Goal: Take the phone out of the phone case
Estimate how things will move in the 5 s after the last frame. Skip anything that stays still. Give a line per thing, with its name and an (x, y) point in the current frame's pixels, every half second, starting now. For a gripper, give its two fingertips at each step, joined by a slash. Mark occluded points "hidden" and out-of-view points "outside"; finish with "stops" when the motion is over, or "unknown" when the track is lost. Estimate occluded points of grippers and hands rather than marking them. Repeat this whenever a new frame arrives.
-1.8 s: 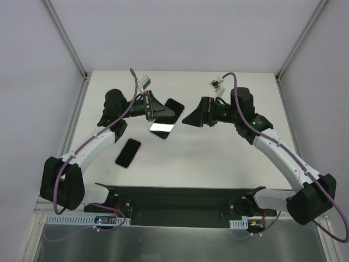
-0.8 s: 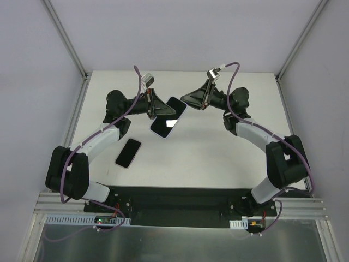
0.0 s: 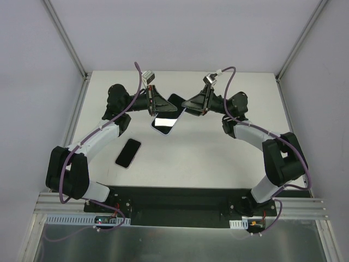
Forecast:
phone in lilac case: (169, 114) (169, 114) (167, 114) (165, 115) (163, 116) (160, 117) (162, 119) (165, 122) (170, 113) (185, 93) (185, 94)
robot's left gripper: (177, 109)/(177, 109) (177, 109)/(177, 109) (175, 109)/(175, 108) (173, 109)/(173, 109) (173, 108)/(173, 107) (170, 111)/(170, 111) (172, 114)/(172, 114) (174, 117)/(174, 117) (154, 105)/(155, 95) (153, 113)/(155, 99) (166, 107)/(169, 92)
robot's right gripper: (182, 104)/(180, 107) (183, 103)/(182, 104) (181, 103)/(180, 104) (178, 105)/(178, 105) (178, 106)/(177, 106) (175, 107)/(174, 108) (172, 114)/(172, 115) (175, 119)/(175, 119) (180, 111)/(180, 111) (193, 95)/(193, 97) (192, 96)/(193, 98)

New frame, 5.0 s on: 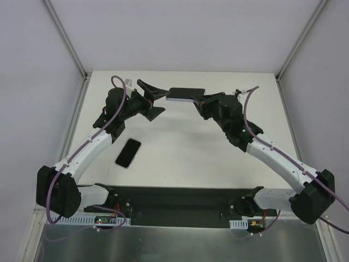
phone in lilac case: (185, 94) (186, 92) (186, 93) (182, 95) (177, 99) (171, 96) (170, 93) (166, 95) (170, 107) stops
robot's left gripper: (166, 108)/(169, 92) (175, 100)/(180, 86) (173, 100)/(178, 87) (171, 98)/(175, 86) (166, 102)/(168, 89) (167, 99)/(167, 87) (168, 94)/(168, 93) (163, 95)/(163, 94) (165, 107)/(165, 106) stops
robot's right gripper: (192, 96)/(193, 98) (191, 93)/(192, 95) (193, 93)/(194, 95) (189, 97)/(190, 99) (182, 99)/(183, 101) (180, 96)/(181, 98) (178, 95)/(178, 97) (180, 95)/(184, 109) (182, 101)/(182, 108) (183, 107)/(181, 112) (180, 114)/(180, 115)

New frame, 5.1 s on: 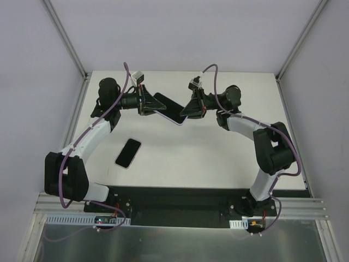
phone in lilac case: (170, 109) (169, 107) (168, 109) (168, 108) (169, 107) (168, 105) stops
robot's left gripper: (165, 107)/(165, 106) (163, 107)/(163, 102) (165, 107)/(166, 101) (166, 103)/(166, 103) (166, 103)/(166, 103) (166, 101)/(166, 100) (166, 101)/(166, 100) (166, 99)/(166, 98) (165, 96)/(165, 95) (166, 96)/(166, 95) (169, 97)/(169, 96)
robot's right gripper: (180, 115)/(179, 116) (178, 115)/(177, 116) (175, 117)/(175, 118) (174, 117)/(174, 117) (185, 110)/(184, 116) (185, 116)/(184, 118) (183, 114)/(183, 116) (183, 113)/(183, 113) (180, 112)/(180, 113) (180, 116)/(179, 116) (178, 122)/(178, 122)

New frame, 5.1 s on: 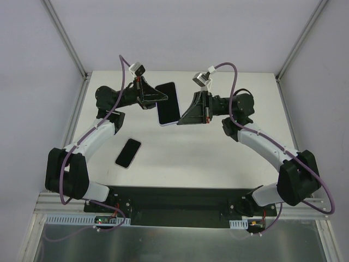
phone in lilac case: (168, 104) (167, 105) (169, 104) (169, 104) (168, 105) (167, 104) (167, 103) (167, 103) (166, 103) (162, 102) (160, 103)
robot's left gripper: (169, 97)/(169, 97) (169, 98)/(169, 97) (168, 98)/(168, 97) (168, 98)/(168, 97) (167, 99)/(167, 98) (166, 98)/(166, 97) (166, 97)/(166, 97) (165, 96)/(165, 96) (166, 98)/(166, 97) (162, 94)/(162, 94) (161, 96)/(161, 96)
robot's right gripper: (177, 123)/(177, 123) (176, 126)/(176, 125) (179, 126)/(175, 123) (186, 124)/(191, 119) (181, 120)/(186, 123) (179, 115)/(179, 116) (177, 116)/(178, 117) (177, 117)/(177, 117) (176, 117)/(176, 117) (170, 115)/(170, 115) (171, 120)/(170, 119)

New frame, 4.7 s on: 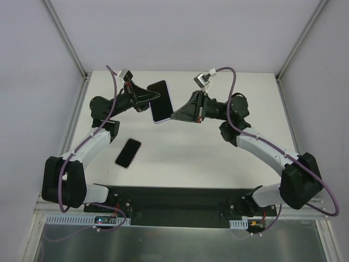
phone in lilac case: (160, 102) (160, 104) (161, 106) (162, 107) (162, 108) (162, 109) (162, 108) (163, 108) stops
robot's left gripper: (161, 95)/(161, 94) (161, 97)/(161, 96) (162, 98)/(162, 98) (164, 100)/(163, 99) stops
robot's right gripper: (170, 117)/(170, 117) (171, 120)/(170, 120) (171, 123)/(171, 123) (171, 126)/(171, 125) (171, 127)/(170, 126) (171, 128)/(170, 127) (172, 128)/(171, 128) (171, 128)/(171, 128) (172, 132)/(170, 126) (173, 127)/(172, 123) (171, 126)/(171, 126)

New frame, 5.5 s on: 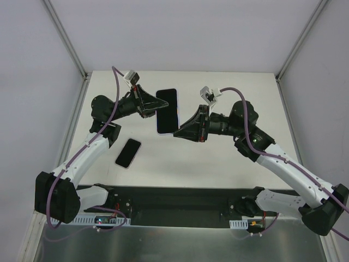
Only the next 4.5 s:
phone in lilac case: (167, 111) (168, 110) (166, 108) (165, 109) (165, 110) (164, 109) (163, 107) (161, 106) (159, 106) (158, 106)
robot's left gripper: (167, 103)/(167, 102) (168, 102)/(168, 101) (166, 101)/(166, 101) (165, 102)/(165, 101) (165, 102)/(165, 101) (164, 101)/(164, 101) (162, 100)/(162, 99) (161, 99)/(161, 98) (158, 99)/(158, 98) (157, 99)/(157, 98)
robot's right gripper: (174, 133)/(174, 132) (174, 132)/(174, 132) (173, 135)/(176, 126) (176, 124)/(181, 121) (176, 120)/(177, 120) (176, 121)/(176, 121) (175, 121)/(175, 121) (173, 119)/(173, 120) (171, 119)/(171, 120) (170, 119)/(170, 120)

